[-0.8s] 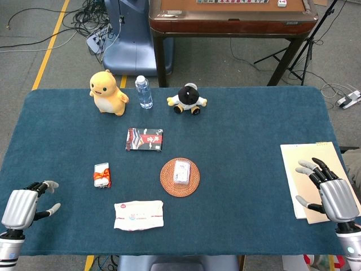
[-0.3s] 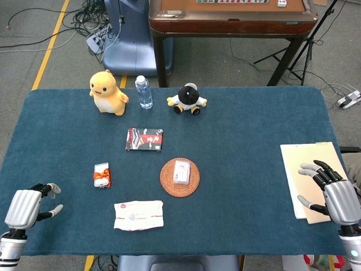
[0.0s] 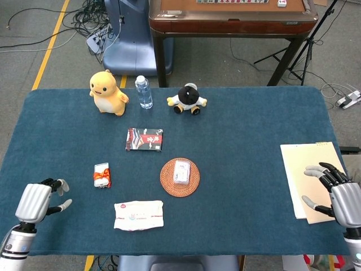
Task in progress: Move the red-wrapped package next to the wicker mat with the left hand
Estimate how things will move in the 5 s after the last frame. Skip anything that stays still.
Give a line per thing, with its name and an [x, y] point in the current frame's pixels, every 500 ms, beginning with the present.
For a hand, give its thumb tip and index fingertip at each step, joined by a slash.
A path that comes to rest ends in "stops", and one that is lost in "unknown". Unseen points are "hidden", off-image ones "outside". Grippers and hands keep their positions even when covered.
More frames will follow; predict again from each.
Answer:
red and white wrapped package: [102, 176] [102, 176] [102, 176] [102, 176] [102, 176] [102, 176] [106, 175] [115, 174] [120, 174] stops
left robot hand: [71, 200]/[68, 189] [91, 185]/[83, 178] [93, 181]/[88, 173] [93, 178]/[89, 170] [90, 177]/[86, 169] [91, 176]/[87, 169] [96, 176]/[93, 168] [105, 177]/[103, 168] [116, 179]/[114, 169] [114, 174]/[112, 165] [111, 169]/[109, 162]

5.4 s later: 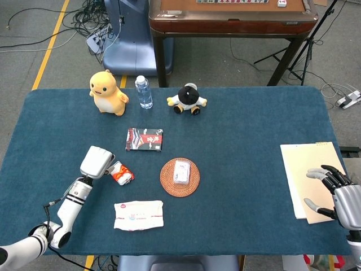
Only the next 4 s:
red and white wrapped package: [121, 173] [122, 174] [125, 175] [134, 177] [141, 179] stops
left robot hand: [113, 168]/[111, 163] [117, 170]/[115, 164] [122, 173]/[121, 166] [132, 175]/[131, 168] [138, 176]/[138, 169] [126, 178]/[127, 167] [85, 196]/[87, 176] [55, 209]/[55, 185] [42, 213]/[38, 189]
right robot hand: [305, 199]/[307, 175] [305, 199]/[306, 175] [305, 199]/[307, 175] [306, 199]/[308, 175] [307, 199]/[309, 175] [308, 199]/[310, 175] [307, 200]/[309, 175] [309, 200]/[310, 175] [312, 199]/[314, 174]

